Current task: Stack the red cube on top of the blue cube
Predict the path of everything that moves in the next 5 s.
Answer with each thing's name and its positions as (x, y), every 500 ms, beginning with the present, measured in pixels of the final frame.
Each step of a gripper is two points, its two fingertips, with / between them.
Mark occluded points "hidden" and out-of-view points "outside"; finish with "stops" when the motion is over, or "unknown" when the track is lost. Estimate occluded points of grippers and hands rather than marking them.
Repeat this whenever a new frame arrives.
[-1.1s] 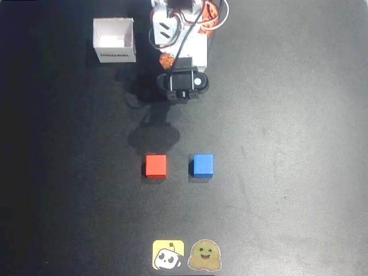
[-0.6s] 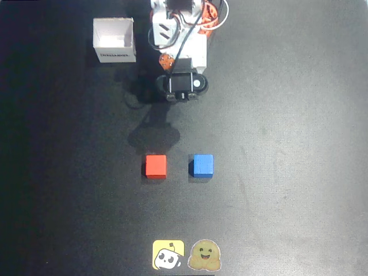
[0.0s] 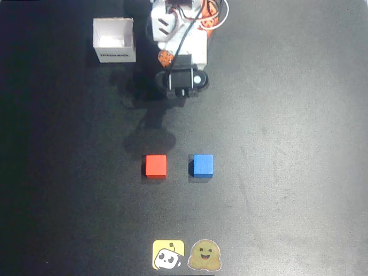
red cube: (156, 166) (156, 166) (156, 166) (156, 166) (156, 166) (156, 166) (158, 166) hidden (210, 163) (205, 168) (201, 168)
orange and white gripper: (182, 95)/(187, 95) (162, 120)/(169, 121) (148, 139)/(165, 141) (139, 154)/(163, 156) (144, 157)/(171, 158) (144, 165)/(170, 166) (152, 163)/(173, 164) (172, 154)/(192, 155) (195, 161)/(216, 159) (194, 167)/(215, 166) (191, 167)/(212, 166)

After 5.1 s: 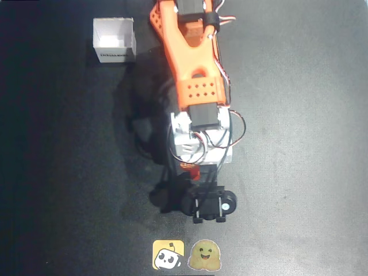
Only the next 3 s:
red cube: (201, 167) (202, 164) (203, 161) stops
orange and white gripper: (190, 167)/(211, 166) (191, 164)/(212, 163) (191, 162)/(214, 160) (189, 162)/(214, 158) (188, 147)/(205, 143) (187, 118)/(191, 118) (185, 112)/(190, 112)

